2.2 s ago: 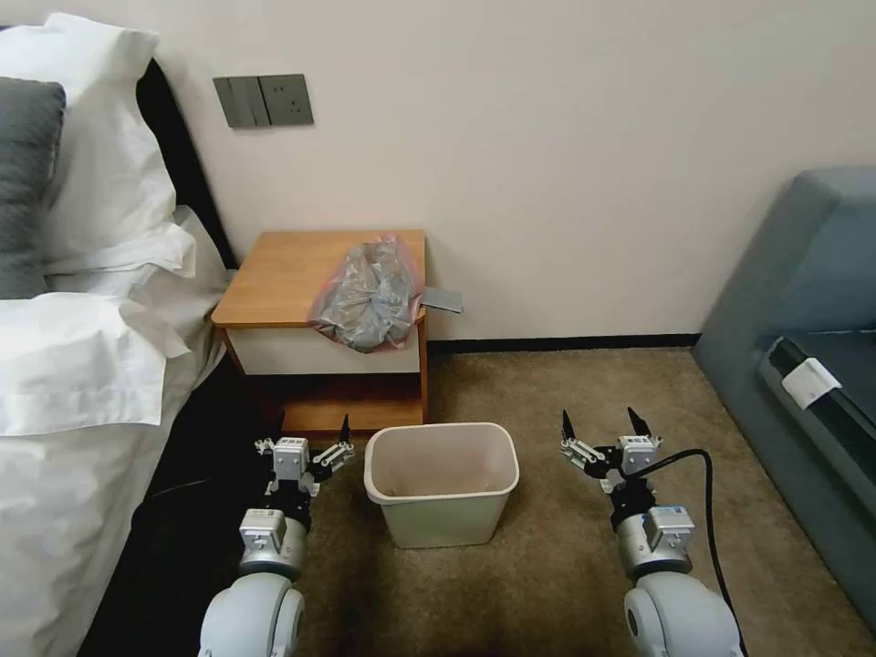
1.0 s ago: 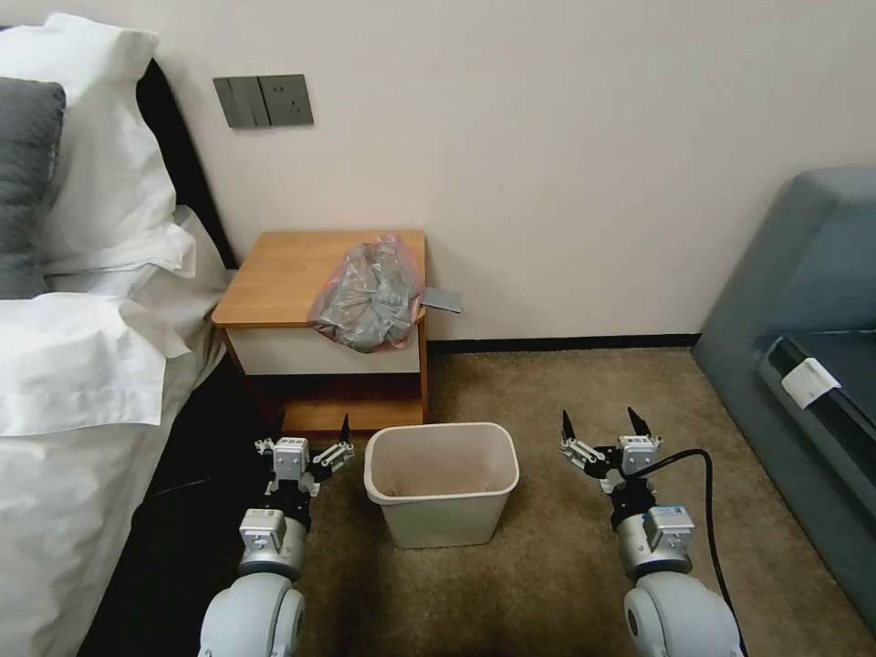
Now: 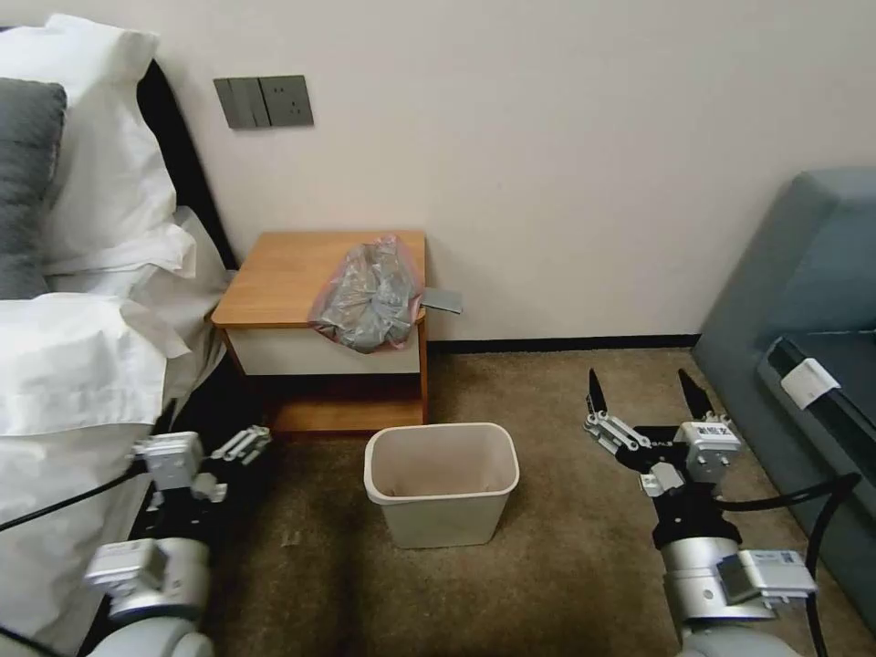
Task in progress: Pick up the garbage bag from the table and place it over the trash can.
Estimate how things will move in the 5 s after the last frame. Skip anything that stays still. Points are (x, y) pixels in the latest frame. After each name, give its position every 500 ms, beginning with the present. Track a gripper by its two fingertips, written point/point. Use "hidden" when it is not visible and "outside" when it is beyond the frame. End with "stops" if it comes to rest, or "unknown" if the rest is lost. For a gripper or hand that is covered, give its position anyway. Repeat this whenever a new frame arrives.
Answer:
robot's left gripper: (167, 399)/(252, 390) (135, 394)/(226, 384) (158, 393)/(244, 386) (163, 386)/(250, 382) (161, 386)/(248, 382) (159, 389)/(246, 384) (154, 394)/(241, 388) (151, 408)/(238, 400) (161, 378)/(251, 379) (162, 379)/(253, 379) (170, 378)/(261, 380)
robot's right gripper: (683, 375)/(595, 374) (668, 404)/(588, 398) (663, 396)/(590, 385) (655, 380)/(591, 365) (649, 374)/(587, 359) (585, 356)/(556, 327) (526, 341)/(515, 306) (480, 333)/(483, 294) (452, 326)/(453, 288) (442, 308)/(442, 288) (454, 302)/(454, 301)

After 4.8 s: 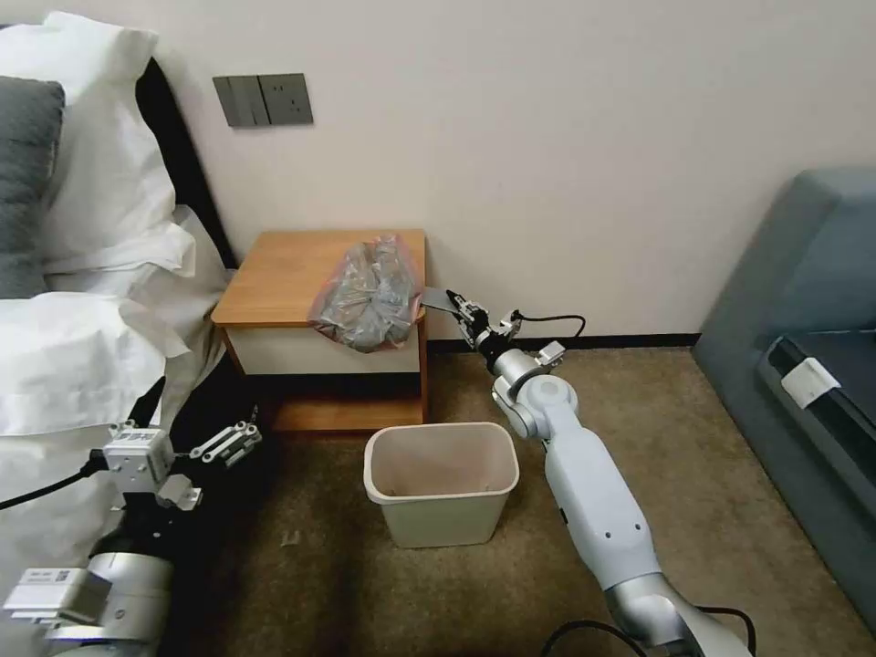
gray garbage bag with pink rim: (370, 294) (374, 317) (365, 381) (376, 453) (388, 447) (393, 442) stops
robot's left gripper: (164, 379)/(254, 380) (172, 375)/(263, 378) (176, 374)/(266, 378) (184, 378)/(271, 382) (201, 383)/(285, 387) (203, 385)/(286, 389) (203, 383)/(286, 386) (276, 388)/(348, 393) (356, 405)/(417, 407) (355, 439)/(413, 438) (341, 449)/(397, 444)
robot's right gripper: (448, 303)/(448, 293) (460, 312)/(460, 312) (448, 385)/(448, 385) (457, 429)/(457, 429) (491, 440)/(478, 431) (494, 446)/(460, 434) (498, 436)/(456, 438) (528, 408)/(483, 408) (548, 413)/(499, 411) stops

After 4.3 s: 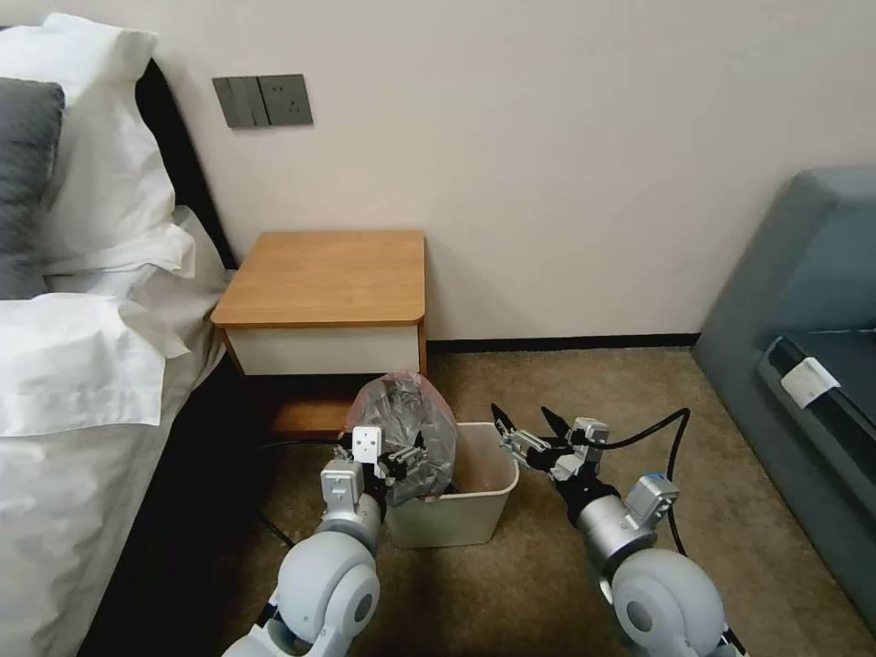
gray garbage bag with pink rim: (397, 439) (396, 439) (395, 439) (394, 439) (391, 442) (374, 404) (364, 408) (358, 388) (353, 380) (351, 378) (346, 377)
beige trash can: (441, 483) (441, 483) (441, 483) (441, 483) (438, 483) (420, 420) (411, 441) (408, 428) (404, 422) (400, 420) (397, 419)
robot's left gripper: (362, 432)/(420, 432) (347, 450)/(404, 447) (345, 452)/(392, 447) (355, 458)/(386, 454) (367, 458)/(372, 458) (344, 407)/(350, 406) (330, 417)/(336, 417) (321, 394)/(327, 394) (316, 391)/(322, 391) (313, 391)/(319, 391) (308, 393)/(314, 393)
robot's right gripper: (544, 411)/(495, 407) (547, 411)/(499, 407) (549, 413)/(501, 407) (550, 415)/(501, 409) (550, 414)/(501, 409) (544, 383)/(493, 382) (491, 336)/(441, 346) (441, 341)/(399, 335) (398, 341)/(371, 339) (383, 338)/(382, 338) (407, 325)/(407, 325)

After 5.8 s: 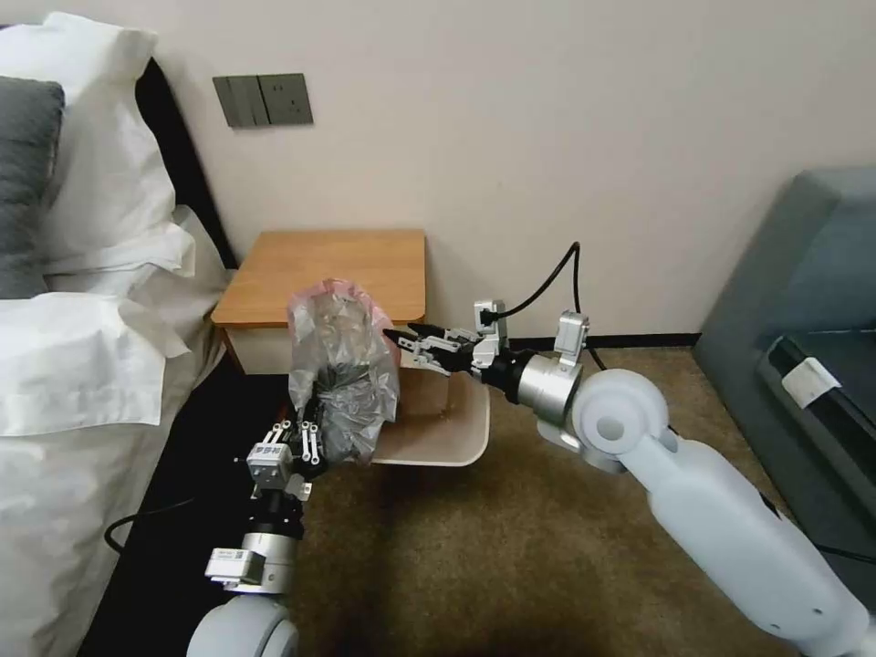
gray garbage bag with pink rim: (344, 371) (344, 371) (345, 371) (348, 371) (365, 377) (380, 386) stops
beige trash can: (396, 415) (396, 415) (396, 415) (394, 413) (389, 403) (388, 397) stops
robot's left gripper: (306, 385)/(312, 385) (306, 385)/(312, 385) (307, 385)/(314, 385) (304, 386)/(310, 386) (298, 391)/(304, 389) (294, 388)/(300, 387) (298, 385)/(304, 384) (298, 383)/(304, 382) (294, 383)/(300, 382) (283, 384)/(289, 383) (295, 385)/(301, 384)
robot's right gripper: (412, 327)/(387, 332) (397, 330)/(356, 337) (378, 330)/(360, 332) (377, 327)/(376, 327) (443, 316)/(443, 316) (471, 332)/(471, 332) (494, 339)/(476, 338) (522, 371)/(484, 371) (526, 399)/(487, 404) (533, 376)/(489, 356) (461, 431)/(426, 390)

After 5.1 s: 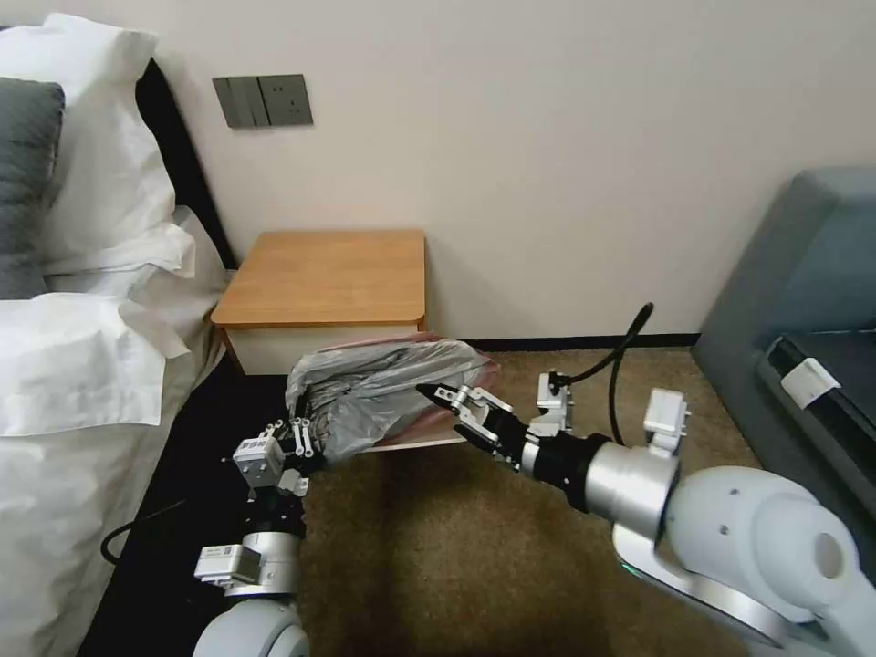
robot's right gripper: (458, 430)/(422, 390) (454, 423)/(411, 390) (450, 414)/(407, 383) (442, 406)/(420, 392) (456, 412)/(455, 412) (442, 402)/(438, 399) (446, 411)/(420, 386) (444, 407)/(403, 373) (428, 394)/(407, 380) (420, 396)/(420, 396) (429, 429)/(429, 429)

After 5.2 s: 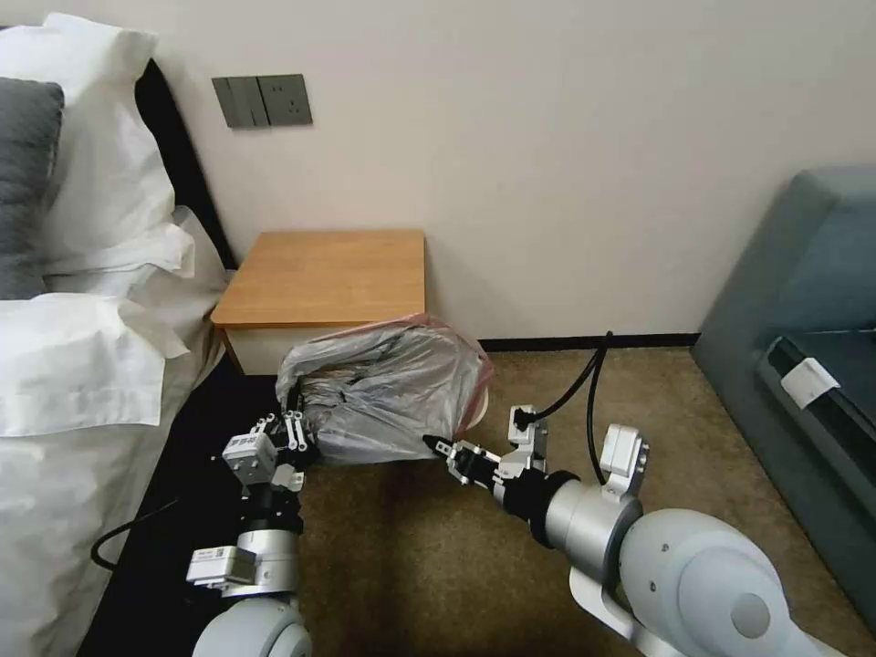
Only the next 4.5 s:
gray garbage bag with pink rim: (385, 391) (384, 390) (383, 389) (380, 389) (378, 385) (382, 386) (383, 390) (369, 385) stops
beige trash can: (385, 387) (382, 386) (380, 385) (376, 385) (374, 385) (378, 386) (380, 390) (366, 385) (360, 382) (370, 386)
robot's left gripper: (286, 375)/(293, 374) (283, 374)/(289, 372) (283, 373)/(289, 372) (281, 371)/(287, 369) (278, 371)/(285, 370) (282, 377)/(288, 375) (279, 380)/(285, 378) (267, 379)/(274, 377) (266, 375)/(272, 374) (274, 376)/(280, 375)
robot's right gripper: (428, 440)/(428, 440) (445, 443)/(445, 443) (471, 439)/(452, 433) (508, 438)/(459, 423) (537, 414)/(483, 401) (544, 391)/(490, 379) (562, 373)/(508, 363) (536, 330)/(479, 333) (491, 328)/(448, 349) (479, 319)/(460, 324)

